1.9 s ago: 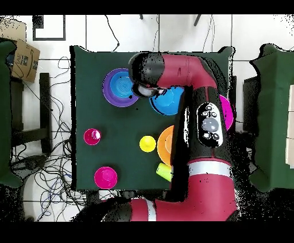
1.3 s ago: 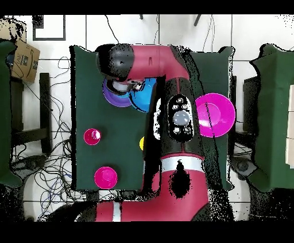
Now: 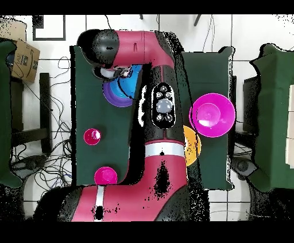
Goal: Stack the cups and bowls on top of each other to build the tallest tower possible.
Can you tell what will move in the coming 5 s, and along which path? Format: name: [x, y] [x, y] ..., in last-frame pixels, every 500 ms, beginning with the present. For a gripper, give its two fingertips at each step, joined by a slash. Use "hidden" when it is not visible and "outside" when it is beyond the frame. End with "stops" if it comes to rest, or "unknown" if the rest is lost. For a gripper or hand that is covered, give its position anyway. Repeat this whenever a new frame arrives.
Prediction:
blue bowl: [137, 80] [139, 85] [131, 87] [128, 84] [132, 81] [132, 83] [131, 84] [130, 83] [129, 83] stops
gripper: [120, 72]/[120, 72] [122, 78]/[122, 78] [115, 81]/[115, 81] [112, 75]/[112, 75] [115, 73]/[115, 73] [118, 77]/[118, 77] [118, 78]/[118, 78] [117, 77]/[117, 77] [117, 75]/[117, 75] [115, 75]/[115, 75] [113, 74]/[113, 74]

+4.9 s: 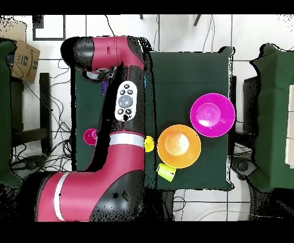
blue bowl: [127, 83] [127, 83] [127, 82] [123, 82] [118, 83] [118, 83] [118, 83] [118, 83] [117, 82] [120, 82] hidden
gripper: [113, 74]/[113, 74] [113, 74]/[113, 74] [113, 74]/[113, 74] [109, 74]/[109, 74] [103, 76]/[103, 76] [103, 75]/[103, 75] [99, 72]/[107, 76] [101, 72]/[109, 76] [107, 71]/[115, 76] [112, 62]/[121, 68] [109, 55]/[118, 61]

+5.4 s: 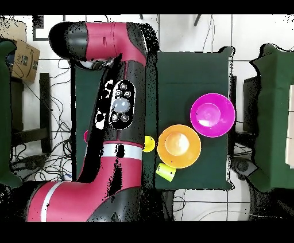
gripper: [109, 54]/[118, 60] [111, 58]/[119, 65] [122, 58]/[131, 66] [143, 68]/[151, 75] [158, 80]/[166, 86] [161, 94]/[169, 100] [158, 102]/[166, 108] [160, 102]/[168, 108] [165, 104]/[173, 109] [166, 106]/[174, 112] [166, 106]/[174, 111]

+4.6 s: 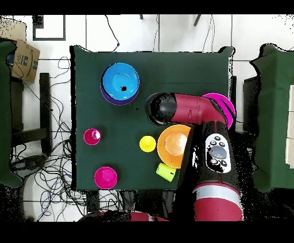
gripper: [166, 106]/[174, 111] [166, 107]/[173, 111] [166, 112]/[173, 117] [165, 117]/[172, 122] [165, 117]/[173, 122] [166, 117]/[174, 122] [165, 123]/[172, 128] [164, 129]/[172, 134] [163, 132]/[171, 136] [162, 135]/[169, 139] [163, 137]/[170, 141]

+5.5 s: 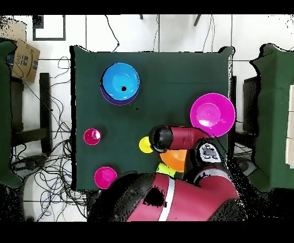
orange bowl: [182, 150] [188, 153] [190, 153] [192, 151] [192, 147] [190, 139] [175, 144] [160, 128] [146, 108] [136, 95] [130, 91]
gripper: [163, 137]/[170, 141] [175, 139]/[176, 139] [179, 138]/[179, 138] [180, 138]/[180, 138] [179, 133]/[179, 133] [172, 130]/[172, 130] [158, 130]/[158, 130] [144, 118]/[144, 118] [129, 100]/[129, 100] [118, 87]/[118, 87] [115, 81]/[115, 81]

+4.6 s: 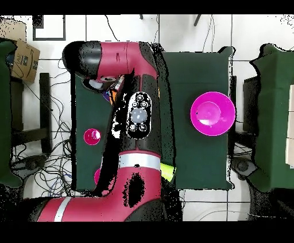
orange bowl: [135, 93] [129, 91] [126, 90] [122, 89] [122, 88] [125, 87] [126, 85] [130, 80] [131, 78] [128, 78] [123, 77]
gripper: [117, 85]/[117, 85] [115, 81]/[115, 81] [111, 79]/[111, 79] [108, 76]/[108, 76] [109, 73]/[109, 73] [113, 74]/[113, 74] [115, 70]/[115, 70] [116, 65]/[116, 65] [115, 65]/[115, 65] [112, 64]/[112, 64] [110, 60]/[110, 60]

